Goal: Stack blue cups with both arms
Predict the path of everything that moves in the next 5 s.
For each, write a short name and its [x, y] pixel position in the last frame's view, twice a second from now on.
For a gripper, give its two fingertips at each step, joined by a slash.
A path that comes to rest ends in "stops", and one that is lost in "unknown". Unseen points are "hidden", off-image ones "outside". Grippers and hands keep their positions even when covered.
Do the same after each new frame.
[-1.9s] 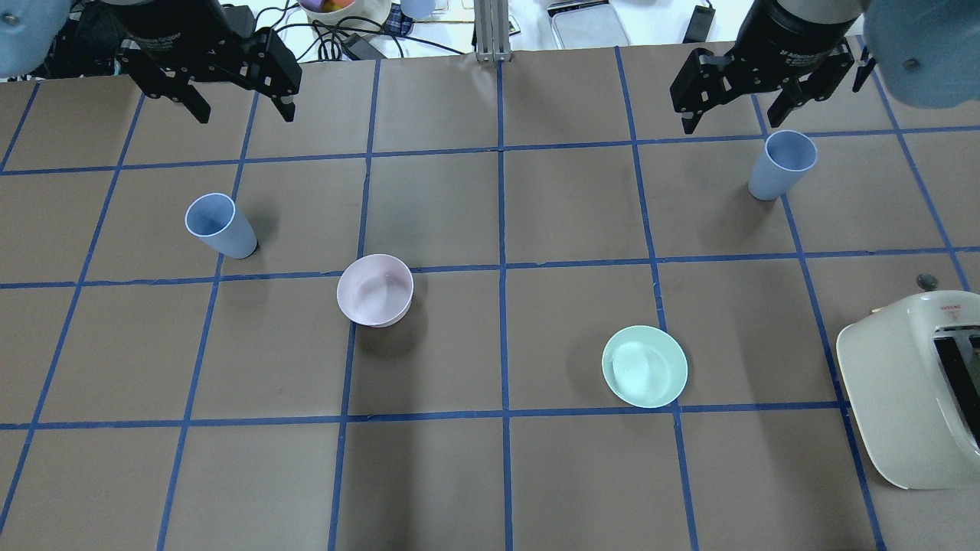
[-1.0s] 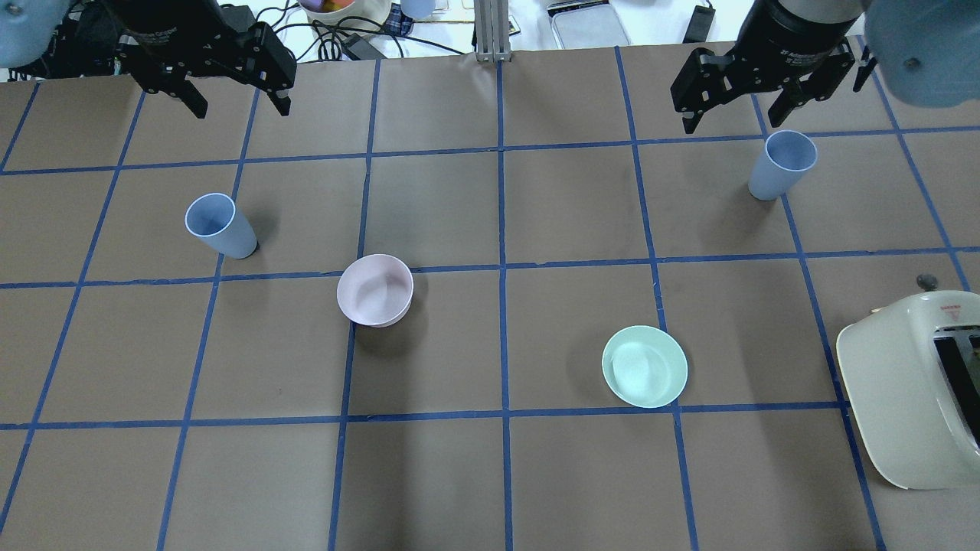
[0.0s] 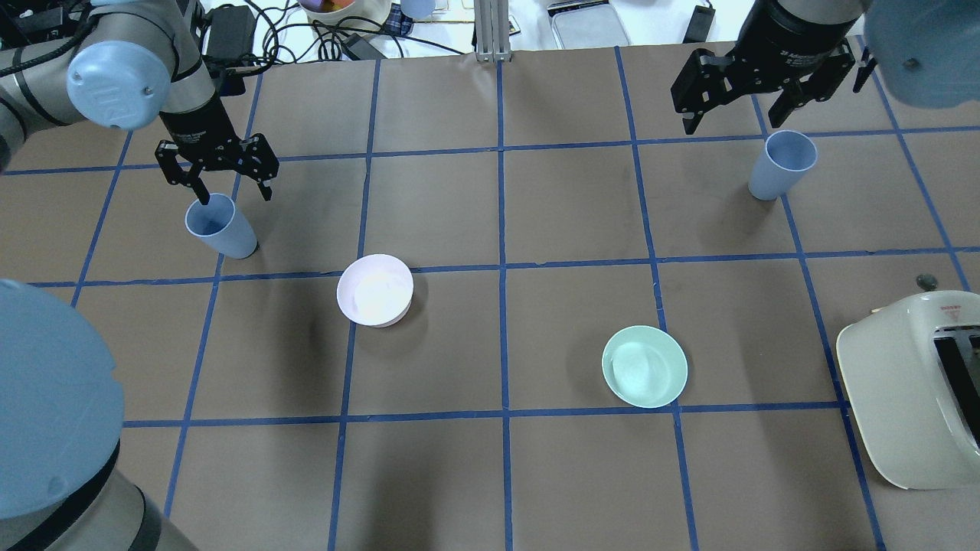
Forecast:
blue cup: [220, 227] [220, 227] [219, 221] [265, 209] [359, 196] [453, 183] [490, 186] [497, 183] stops
robot's left gripper: [209, 200]/[266, 196] [217, 224]/[260, 220] [231, 219]/[236, 219] [275, 182]/[277, 182] [407, 136]/[410, 136] [492, 166]/[494, 166] [511, 184]/[513, 184] [502, 178]/[525, 176] [457, 145]/[514, 143] [348, 84]/[415, 84] [283, 92]/[356, 92]
robot's right gripper: [690, 128]/[768, 122] [688, 128]/[766, 123] [688, 129]/[766, 123] [689, 129]/[767, 123] [691, 129]/[769, 123] [692, 128]/[770, 122] [690, 128]/[769, 122] [692, 126]/[770, 120] [716, 102]/[794, 99] [765, 104]/[834, 105] [806, 117]/[865, 117]

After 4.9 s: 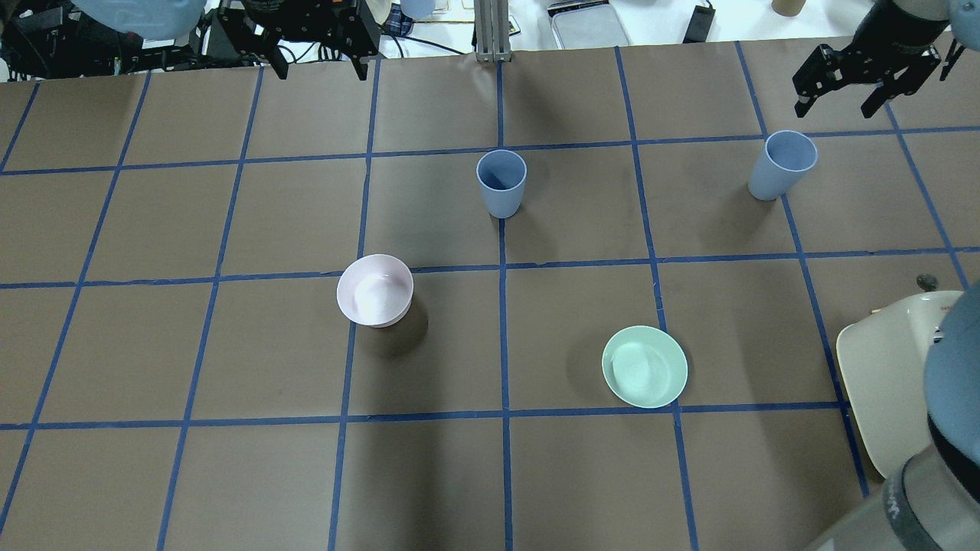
blue cup: [782, 164] [782, 164] [782, 164] [782, 164] [789, 160] [754, 127] [675, 118] [583, 121] [511, 125] [505, 137] [502, 152]
robot's left gripper: [290, 74]/[363, 75] [269, 131]/[343, 131] [261, 135]/[336, 135] [259, 133]/[335, 132] stops
robot's right gripper: [800, 111]/[862, 112] [802, 131]/[857, 132] [798, 153]/[848, 154] [797, 165]/[831, 167] [813, 159]/[817, 159] [792, 124]/[795, 124] [664, 103]/[667, 104] [567, 111]/[570, 112] [538, 125]/[541, 125] [530, 134]/[533, 134] [526, 143]/[529, 144]

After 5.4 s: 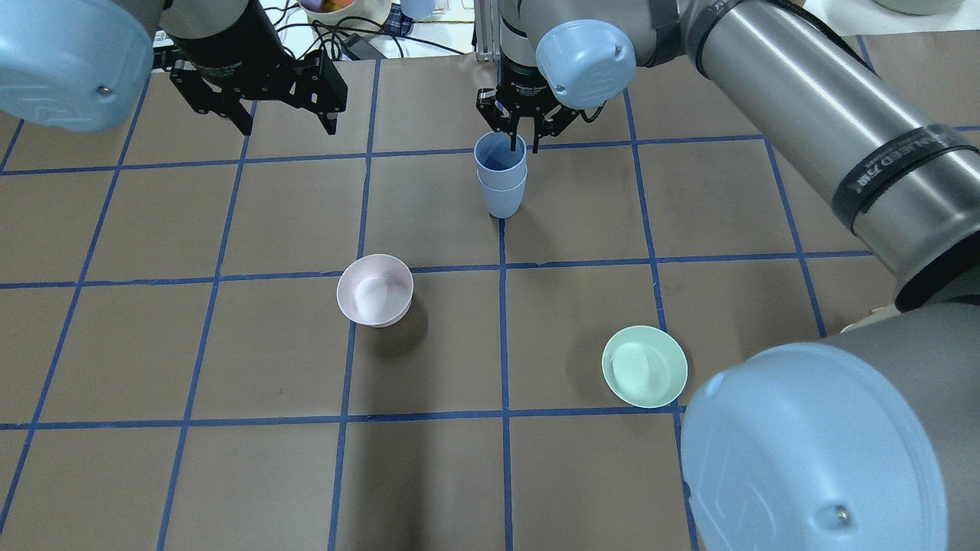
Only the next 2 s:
robot's right gripper: [522, 147]/[531, 147] [562, 99]/[615, 102] [648, 83]/[722, 80] [663, 112]/[744, 110] [655, 112]/[734, 113]

